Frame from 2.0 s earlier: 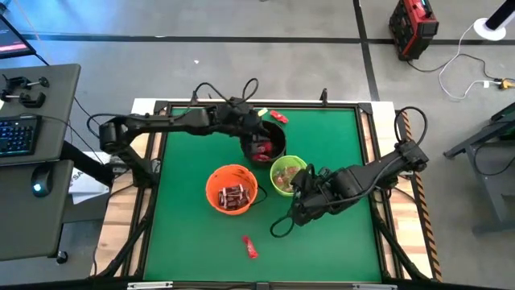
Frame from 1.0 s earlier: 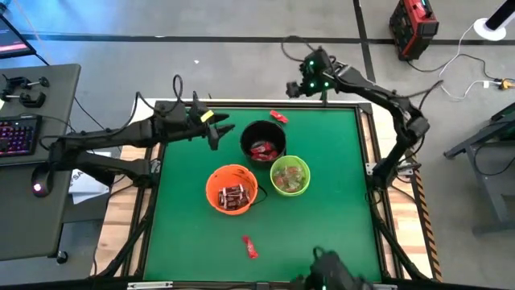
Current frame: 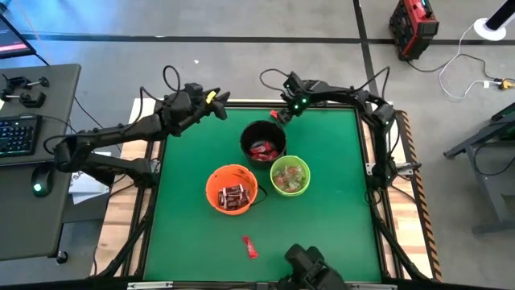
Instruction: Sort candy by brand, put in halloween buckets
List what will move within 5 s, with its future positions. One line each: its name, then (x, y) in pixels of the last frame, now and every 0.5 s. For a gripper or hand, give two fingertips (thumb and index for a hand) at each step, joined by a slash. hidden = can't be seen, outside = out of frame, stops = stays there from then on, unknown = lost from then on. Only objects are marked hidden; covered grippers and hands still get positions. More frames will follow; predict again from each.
red wrapped candy: (278, 117) (277, 117) (276, 117) (278, 116) (279, 114) (280, 112) (274, 109) (266, 132) (258, 149) stops
robot's left gripper: (221, 89)/(229, 92) (222, 89)/(230, 93) (222, 89)/(230, 93) (222, 90)/(231, 94) (222, 91)/(230, 95) (222, 92)/(230, 96) (222, 92)/(230, 96) (230, 101)/(236, 108) (218, 120)/(223, 129) (222, 130)/(227, 136) (227, 140)/(227, 148)
robot's right gripper: (281, 119)/(288, 115) (283, 121)/(287, 117) (287, 119)/(288, 119) (279, 113)/(283, 111) (277, 119)/(284, 115) (286, 114)/(287, 114) (277, 110)/(277, 109) (272, 130)/(273, 128) (268, 136)/(276, 131) (268, 134)/(277, 131) (262, 129)/(269, 127)

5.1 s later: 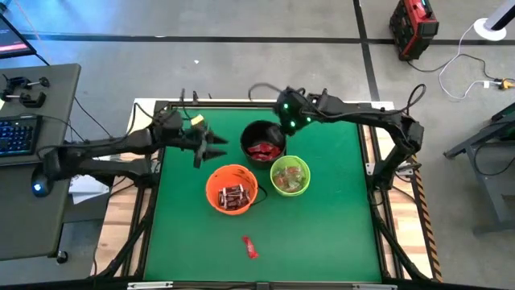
red wrapped candy: (250, 247) (250, 247) hidden hidden hidden hidden hidden (257, 206) (265, 145) stops
robot's left gripper: (228, 142)/(227, 151) (247, 205)/(243, 219) (258, 250)/(249, 259) (259, 245)/(248, 251) (253, 245)/(243, 248) (253, 244)/(243, 248) (250, 244)/(249, 245) (250, 203)/(249, 205) (261, 130)/(262, 133) (266, 132)/(267, 141) (244, 146)/(244, 155)
robot's right gripper: (266, 137)/(273, 133) (302, 158)/(306, 147) (310, 175)/(314, 164) (305, 176)/(311, 166) (304, 180)/(311, 169) (306, 179)/(312, 169) (306, 179)/(312, 169) (310, 179)/(316, 168) stops

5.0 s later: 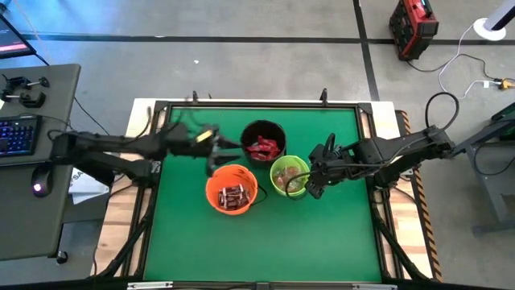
robot's left gripper: (244, 146)/(244, 155) (213, 153)/(212, 159) (204, 157)/(204, 157) (204, 157)/(204, 157) (204, 157)/(204, 157) (204, 157)/(204, 157) (204, 157)/(204, 157) (205, 158)/(205, 158) (206, 159)/(206, 159) (202, 163)/(202, 163) (203, 167)/(203, 167)
robot's right gripper: (309, 178)/(316, 169) (307, 181)/(315, 172) (318, 192)/(323, 183) (319, 183)/(319, 183) (317, 173)/(317, 173) (317, 174)/(317, 174) (317, 172)/(317, 172) (326, 169)/(326, 169) stops

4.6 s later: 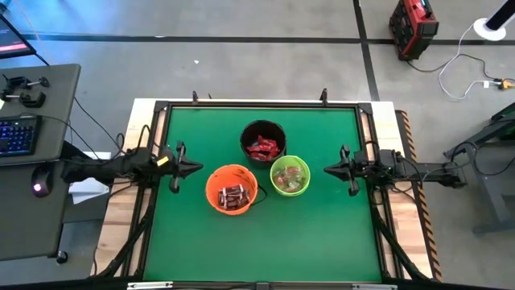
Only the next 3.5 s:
human hand: outside outside outside outside (13, 196)/(24, 183) (23, 185)/(33, 168) stops

